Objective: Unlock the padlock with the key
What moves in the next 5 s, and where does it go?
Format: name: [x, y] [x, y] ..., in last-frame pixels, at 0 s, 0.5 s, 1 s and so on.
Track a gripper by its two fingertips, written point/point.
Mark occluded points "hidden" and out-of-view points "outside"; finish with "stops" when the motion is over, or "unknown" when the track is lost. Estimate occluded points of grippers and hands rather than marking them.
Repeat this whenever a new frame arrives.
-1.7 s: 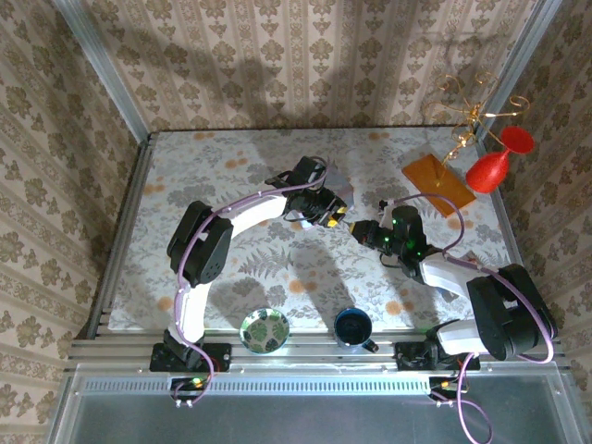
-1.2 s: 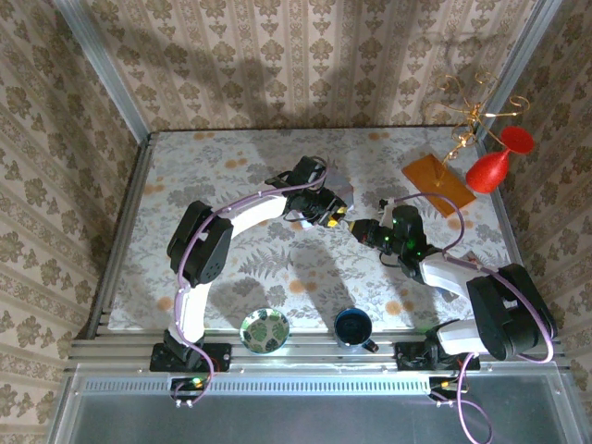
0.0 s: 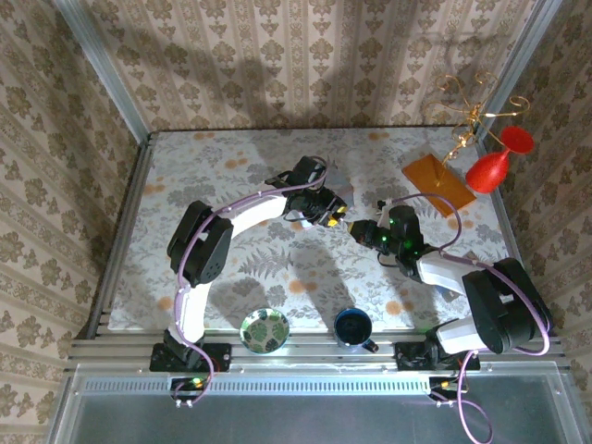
small black padlock: [338, 216] [339, 216] [338, 216] [338, 215] [334, 213] [332, 212] [331, 209] [330, 205] [332, 207] [333, 212] [334, 218]
small silver key: [346, 222] [347, 221] [346, 220] [345, 219] [341, 218] [337, 215] [336, 213] [336, 209] [337, 211] [338, 217] [338, 223]
pale blue tin box: [321, 196] [322, 196] [321, 196] [320, 195] [317, 194] [314, 191] [312, 188] [312, 186] [312, 187] [315, 191] [319, 195]
robot's left gripper: [339, 220]/[345, 213] [340, 220]/[345, 213] [340, 219]/[345, 212] [339, 218]/[344, 211] [338, 217]/[343, 211] [334, 215]/[339, 209] [332, 211]/[337, 204] [334, 205]/[338, 198] [336, 208]/[340, 201] [337, 213]/[341, 206] [335, 222]/[341, 216]
robot's right gripper: [350, 227]/[350, 227] [350, 225]/[350, 225] [348, 225]/[349, 225] [347, 223]/[348, 224] [341, 221]/[342, 221] [338, 218]/[338, 218] [336, 214]/[336, 214] [337, 208]/[337, 208] [337, 207]/[336, 215] [342, 210]/[343, 227] [363, 210]/[377, 225]

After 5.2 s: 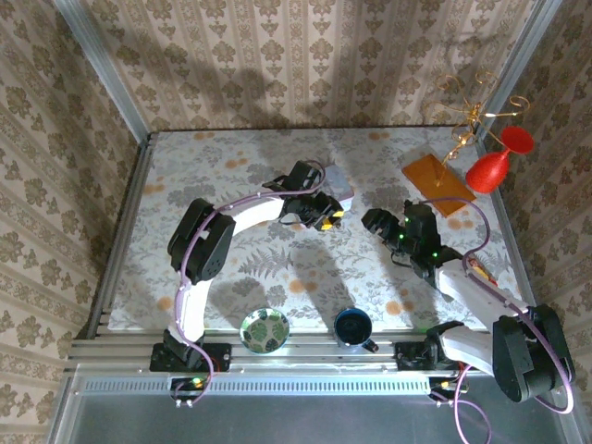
robot's left gripper: [334, 224]/[341, 216] [332, 227]/[343, 217] [294, 237]/[316, 215] [268, 208]/[294, 195] [260, 199]/[285, 186] [261, 198]/[286, 184] [262, 197]/[286, 182] [265, 205]/[292, 194] [271, 215]/[297, 211] [274, 220]/[298, 216] [280, 214]/[295, 211]
robot's right gripper: [365, 217]/[381, 232] [359, 219]/[378, 228] [341, 232]/[361, 227] [335, 229]/[355, 222] [327, 225]/[346, 218] [323, 227]/[340, 220] [327, 225]/[339, 220] [327, 228]/[334, 225] [329, 234]/[336, 230] stops

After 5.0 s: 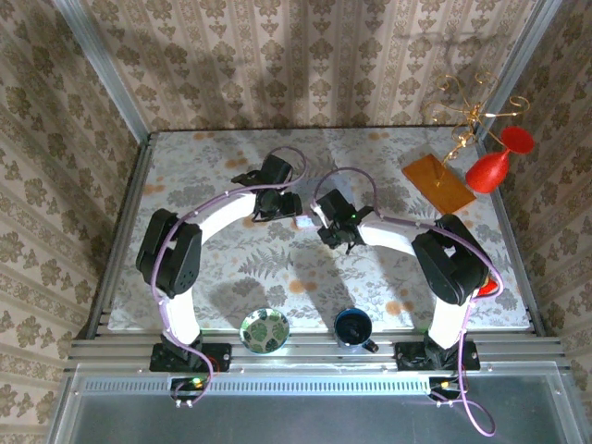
robot's left gripper: [280, 214]/[295, 211] [278, 205]/[289, 203] [274, 205]/[287, 202] [278, 222]/[294, 219] [301, 231]/[319, 227] [301, 229]/[326, 225] [302, 228]/[322, 227] [305, 222]/[313, 220] [291, 226]/[297, 225] [266, 243]/[272, 242] [262, 255]/[268, 255]
robot's right gripper: [328, 234]/[334, 230] [319, 227]/[320, 226] [317, 227]/[317, 227] [331, 215]/[335, 213] [337, 208]/[345, 207] [337, 207]/[346, 206] [338, 204]/[347, 203] [339, 205]/[348, 204] [339, 204]/[348, 204] [342, 207]/[351, 207] [351, 209]/[361, 209]

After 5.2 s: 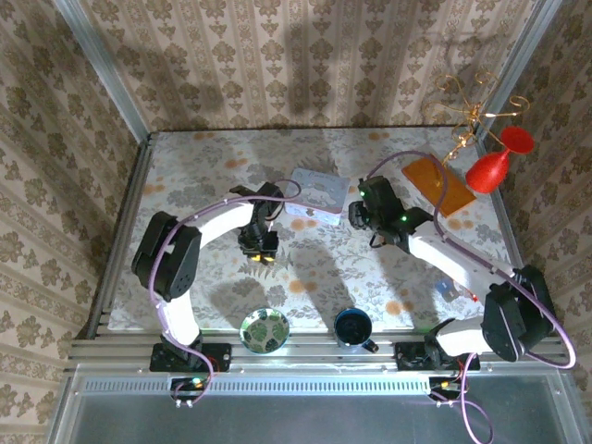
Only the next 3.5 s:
robot's left gripper: [262, 258]/[268, 258] [261, 252]/[274, 253] [246, 232]/[273, 231] [196, 231]/[230, 222] [166, 231]/[199, 217] [161, 216]/[194, 207] [161, 210]/[194, 204] [178, 207]/[209, 207]
robot's right gripper: [355, 210]/[365, 210] [365, 211]/[383, 211] [375, 213]/[401, 214] [384, 221]/[421, 223] [391, 227]/[428, 228] [397, 219]/[434, 221] [412, 216]/[448, 221] [402, 214]/[435, 216]

